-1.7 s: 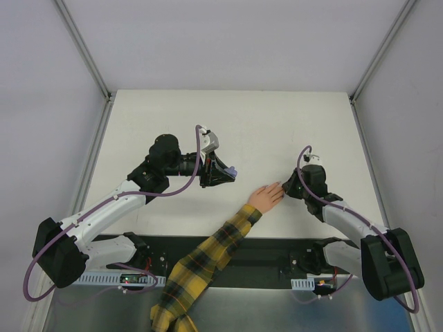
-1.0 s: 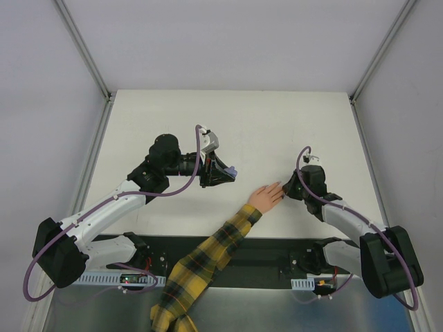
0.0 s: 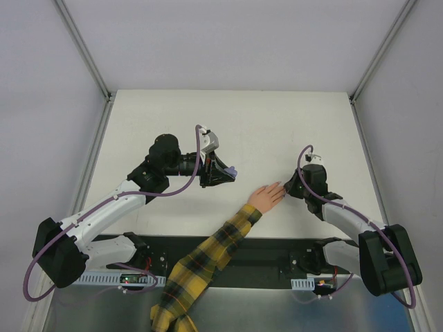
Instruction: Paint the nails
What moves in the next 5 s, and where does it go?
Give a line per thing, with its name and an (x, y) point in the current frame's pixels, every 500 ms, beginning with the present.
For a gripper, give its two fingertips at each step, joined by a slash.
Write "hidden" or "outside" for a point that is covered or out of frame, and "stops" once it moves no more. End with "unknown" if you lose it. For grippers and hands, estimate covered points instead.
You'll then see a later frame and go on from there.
purple nail polish bottle: (230, 172) (230, 172) (230, 172) (230, 172) (230, 172) (231, 171) (231, 182) stops
black brush cap: (287, 187) (286, 186) (284, 187) (283, 187) (286, 187) (289, 177) (264, 161) (243, 170) (239, 169) stops
robot's left gripper: (234, 174)/(235, 178) (234, 174)/(235, 178) (234, 174)/(235, 178) (234, 174)/(235, 178) (234, 174)/(235, 178) (235, 174)/(235, 178) (236, 184)/(236, 188) (236, 182)/(236, 187) stops
robot's right gripper: (286, 185)/(289, 186) (285, 184)/(288, 185) (283, 186)/(285, 186) (283, 186)/(285, 187) (286, 185)/(288, 186) (289, 174)/(292, 175) (262, 153)/(265, 152) (235, 167)/(237, 165) (234, 162)/(237, 160) stops

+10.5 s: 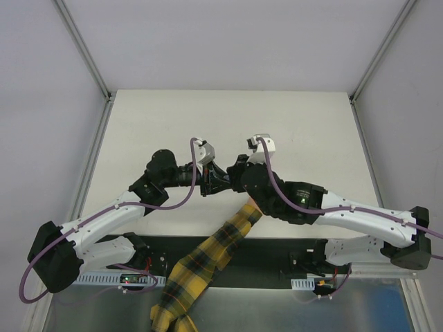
purple nail polish bottle: (226, 178) (234, 179) (235, 191) (235, 194) (229, 188) (222, 178) (221, 174) (232, 188) (232, 190) (230, 191) (222, 184)
black brush cap: hidden (238, 170) (239, 184) (239, 187) (233, 182) (228, 176) hidden (236, 181) (235, 184) (233, 184) (226, 176)
robot's left gripper: (234, 179)/(235, 183) (239, 180)/(240, 184) (240, 194)/(238, 198) (240, 195)/(238, 199) (238, 190)/(237, 194) (224, 176)/(226, 180) (231, 173)/(232, 178) (238, 191)/(237, 195) (237, 193)/(236, 197) (237, 191)/(236, 195) (226, 182)/(227, 186)
robot's right gripper: (228, 168)/(233, 168) (238, 173)/(259, 158) (240, 186)/(243, 174) (237, 186)/(238, 181) (235, 180)/(236, 177) (222, 165)/(226, 164) (228, 169)/(246, 157) (236, 183)/(239, 169) (233, 185)/(234, 177) (231, 181)/(232, 180) (222, 170)/(228, 169)

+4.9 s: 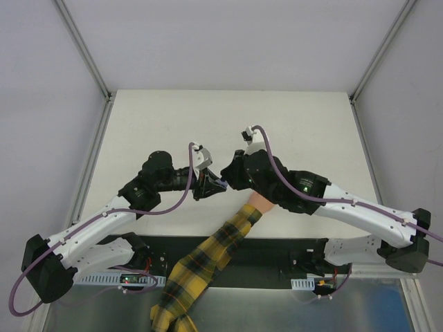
purple nail polish bottle: (221, 184) (230, 181) (232, 193) (231, 193) (230, 187) (229, 181) (231, 188) (232, 195) (225, 183) hidden (232, 191)
black brush cap: (225, 176) (233, 174) (235, 186) (234, 186) (233, 180) (233, 174) (234, 181) (236, 188) (228, 177) (233, 174) (235, 183)
robot's left gripper: (225, 184)/(226, 188) (235, 182)/(235, 186) (237, 196)/(236, 200) (237, 197)/(235, 201) (229, 186)/(230, 190) (236, 183)/(236, 188) (238, 198)/(237, 202) (239, 198)/(237, 202) (229, 185)/(230, 188) (234, 181)/(234, 185) (237, 194)/(236, 199)
robot's right gripper: (224, 172)/(226, 171) (232, 171)/(250, 157) (233, 188)/(236, 178) (232, 187)/(233, 184) (229, 176)/(232, 175) (233, 170)/(253, 161) (234, 188)/(237, 175) (234, 187)/(234, 186) (227, 173)/(228, 172) (223, 173)/(242, 163) (229, 186)/(234, 175)

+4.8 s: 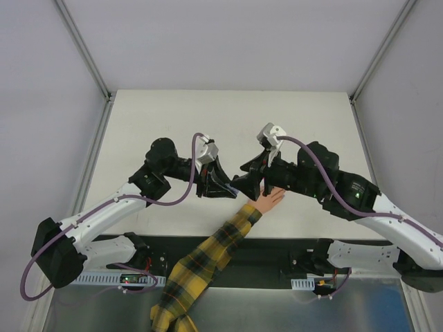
purple nail polish bottle: (233, 189) (231, 194) hidden hidden (230, 183) (232, 198) (229, 191) (226, 182) (261, 170) hidden hidden
black brush cap: (236, 180) (233, 186) hidden hidden (232, 175) (233, 191) (229, 183) hidden hidden hidden hidden
robot's left gripper: (238, 190)/(237, 195) (237, 196)/(235, 200) (233, 184)/(233, 188) (230, 175)/(231, 179) (237, 188)/(236, 192) (237, 198)/(235, 202) (235, 193)/(235, 197) (226, 180)/(228, 184) (225, 162)/(233, 185) stops
robot's right gripper: (230, 182)/(240, 168) (228, 187)/(230, 182) (224, 175)/(226, 174) (224, 167)/(232, 164) (236, 175)/(249, 160) (228, 191)/(230, 184) (225, 183)/(226, 181) (223, 169)/(226, 168) (260, 158)/(263, 157) (327, 175)/(330, 176) (335, 181)/(336, 183)

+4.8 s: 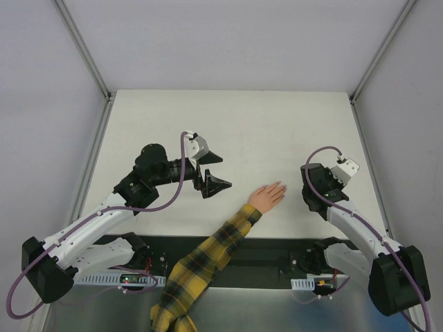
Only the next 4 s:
robot's right gripper: (334, 183)/(336, 185) (329, 170)/(331, 171) (323, 167)/(325, 169) (320, 169)/(322, 170) (314, 170)/(316, 171) (314, 170)/(316, 172) (311, 167)/(319, 174) (313, 153)/(328, 163) (307, 166)/(330, 171)

